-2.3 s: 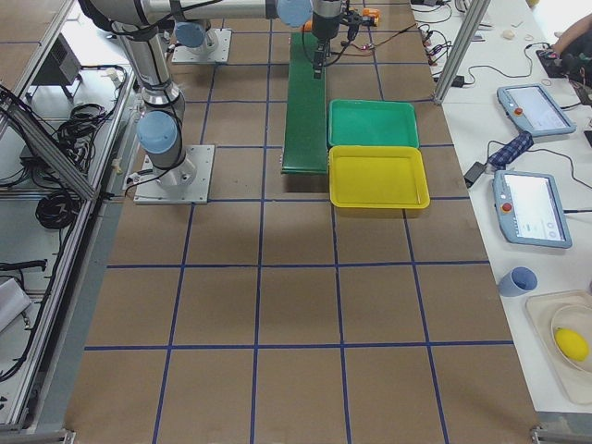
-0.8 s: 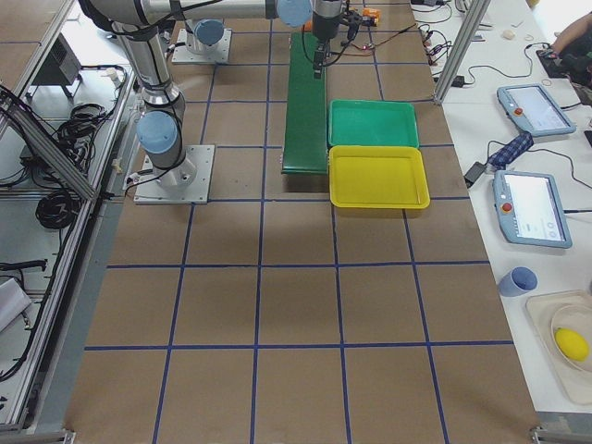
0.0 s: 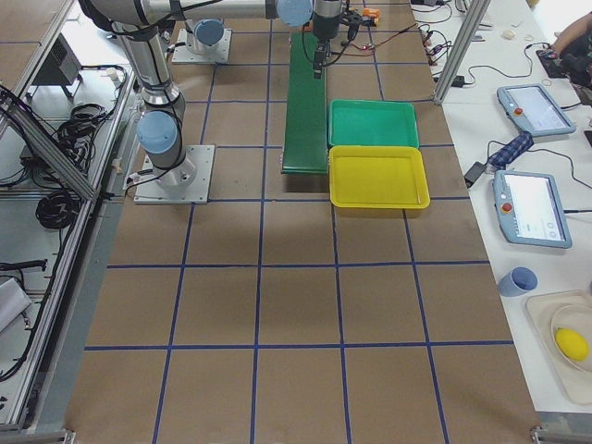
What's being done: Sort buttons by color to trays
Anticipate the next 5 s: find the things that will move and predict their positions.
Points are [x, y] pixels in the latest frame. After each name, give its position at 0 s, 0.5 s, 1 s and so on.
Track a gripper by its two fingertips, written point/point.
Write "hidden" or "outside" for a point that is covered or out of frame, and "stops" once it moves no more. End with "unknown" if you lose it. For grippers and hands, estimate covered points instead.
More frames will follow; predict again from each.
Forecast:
plain orange cylinder: hidden hidden hidden hidden [310, 38] [309, 41] [309, 43] [308, 47] [308, 50] [308, 53] [308, 55]
robot's left gripper: [303, 11]/[305, 21] [304, 17]/[306, 26] [305, 17]/[307, 22] [311, 7]/[318, 12] [308, 28]/[317, 32] [302, 34]/[312, 38] [315, 6]/[332, 13] outside outside outside/[366, 9] outside/[367, 8]

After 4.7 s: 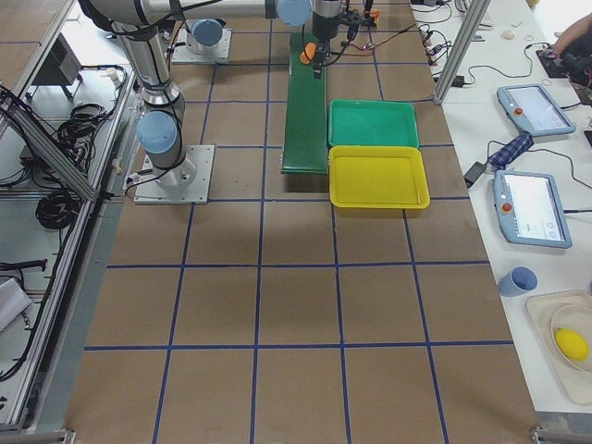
plain orange cylinder: [308, 54] [307, 56] [307, 58] [307, 61] [307, 64] [307, 67] [307, 70] [307, 72] [307, 75] [307, 77] [307, 80]
orange cylinder with white print: [370, 14] [370, 14] [370, 13] [369, 9] [369, 6] hidden hidden hidden hidden [308, 43] [307, 46]
robot's left gripper: [368, 1]/[365, 10] outside/[367, 7] [367, 1]/[365, 9] [367, 4]/[366, 8] outside outside [326, 9]/[319, 10] [317, 29]/[309, 32] [309, 35]/[300, 38] [314, 27]/[301, 33] outside/[327, 5]

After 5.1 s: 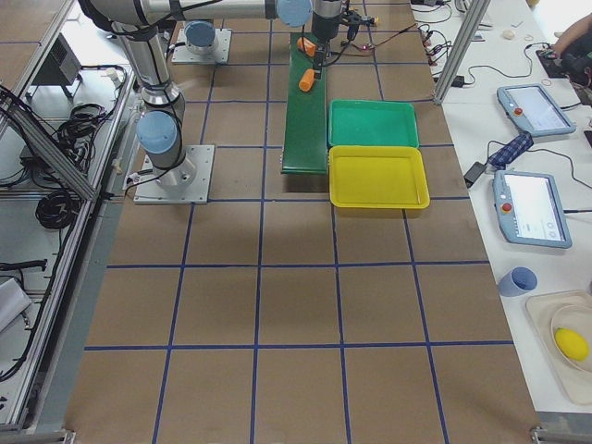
plain orange cylinder: [307, 80] [307, 83] [307, 86] [307, 88] [307, 91] [307, 94] [306, 96] [306, 99] [306, 102] [306, 105] [306, 109]
orange cylinder with white print: [307, 46] [307, 49] [306, 51] [306, 54] [306, 56] [306, 59] [305, 61] [305, 64] [305, 66] [305, 69] [305, 72]
yellow push button: [369, 21] [369, 21] [369, 21] [369, 20] [369, 20] hidden hidden hidden hidden [308, 43] [308, 47]
robot's left gripper: outside/[333, 2] outside/[359, 1] [364, 5]/[367, 14] [363, 11]/[367, 20] [362, 12]/[365, 18] [360, 9]/[362, 13] [342, 9]/[344, 13] [316, 22]/[318, 26] [303, 34]/[306, 39] [300, 32]/[304, 39] [326, 0]/[326, 12]

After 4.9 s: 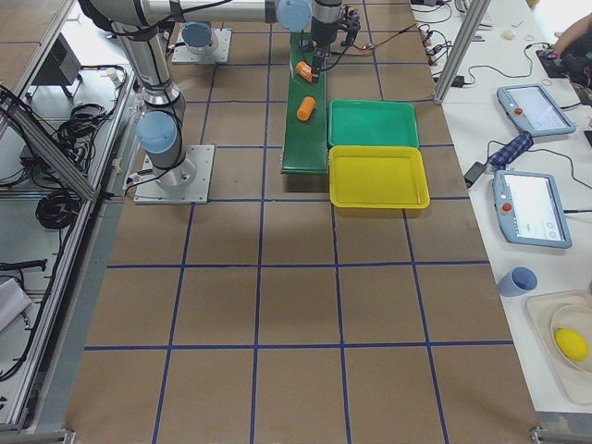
plain orange cylinder: [306, 108] [306, 112] [306, 115] [305, 118] [305, 122] [305, 125] [305, 128] [305, 132] [305, 135] [305, 139] [304, 142]
orange cylinder with white print: [305, 71] [306, 75] [306, 77] [306, 80] [306, 83] [306, 86] [306, 89] [306, 92] [306, 95] [306, 98] [306, 101]
yellow push button: [308, 47] [308, 50] [308, 52] [308, 54] [308, 57] [308, 59] [308, 62] [308, 65] [308, 67] [308, 69] [308, 72]
yellow push button: [352, 13] [352, 13] [352, 13] [352, 13] [351, 12] [351, 11] hidden hidden [308, 45] [308, 49] [308, 52]
robot's left gripper: [322, 3]/[323, 14] outside outside/[351, 6] [356, 5]/[345, 12] [354, 9]/[349, 13] [347, 6]/[345, 8] [327, 13]/[328, 16] [311, 30]/[312, 33] [307, 41]/[307, 44] [315, 21]/[317, 30] outside

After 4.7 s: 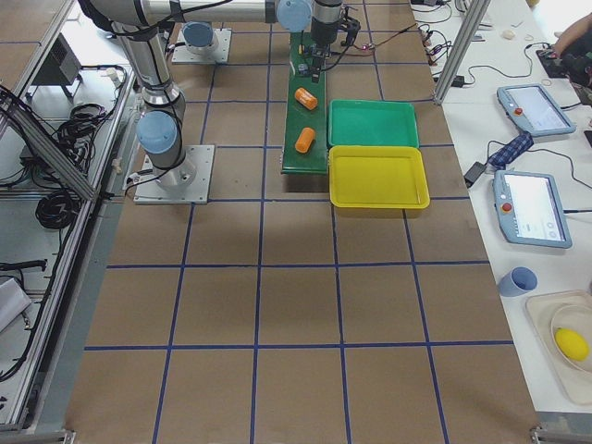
plain orange cylinder: [304, 140] [304, 143] [304, 147] [304, 151] [304, 155] [304, 158] [303, 161] [299, 175] [295, 190] [291, 204] [292, 206]
orange cylinder with white print: [306, 99] [306, 102] [306, 105] [306, 108] [305, 112] [305, 114] [305, 117] [305, 120] [305, 123] [305, 126] [305, 129]
yellow push button: [308, 70] [308, 73] [307, 76] [307, 78] [307, 81] [307, 84] [307, 87] [307, 89] [307, 91] [307, 93] [307, 97]
yellow push button: [308, 50] [308, 53] [307, 56] [307, 59] [307, 62] [307, 64] [306, 67] [306, 69] [306, 71] [306, 74] [306, 77]
robot's left gripper: [320, 6]/[322, 16] outside outside/[336, 3] outside/[337, 9] [330, 4]/[333, 11] [332, 5]/[334, 8] [331, 7]/[332, 10] [310, 25]/[311, 28] [305, 34]/[306, 38] outside/[318, 9] outside

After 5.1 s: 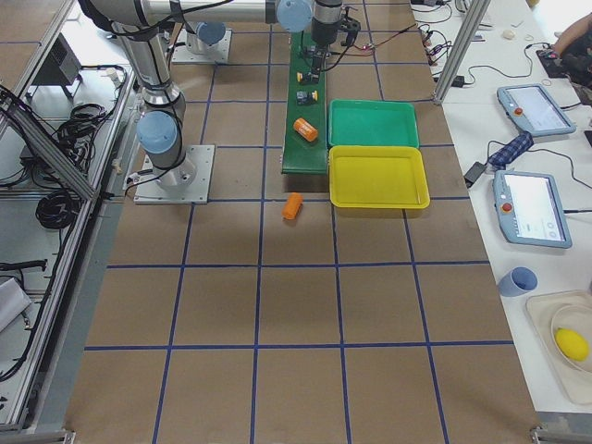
orange cylinder with white print: [305, 130] [305, 132] [305, 135] [306, 138] [307, 141] [308, 144] [308, 146] [309, 149] [310, 152] [310, 155] [311, 158]
yellow push button: [307, 97] [307, 100] [307, 102] [307, 105] [306, 108] [306, 111] [306, 113] [306, 116] [306, 119] stops
yellow push button: [306, 78] [306, 80] [306, 82] [306, 85] [305, 88] [305, 90] [305, 93] [305, 95] [305, 98] [305, 101] [305, 104]
robot's left gripper: outside outside/[314, 1] [326, 3]/[314, 8] [325, 8]/[316, 12] [323, 2]/[319, 6] [323, 10]/[323, 16] [311, 28]/[313, 35] [305, 36]/[308, 42] [316, 5]/[323, 16] outside outside
robot's right gripper: [320, 65]/[316, 82] [321, 65]/[317, 82] [318, 67]/[314, 84] [318, 78]/[314, 93] [315, 94]/[312, 109] [308, 100]/[306, 116] [308, 98]/[307, 114] [310, 101]/[309, 117] [312, 105]/[313, 121] [306, 112]/[307, 129] [303, 121]/[303, 130]

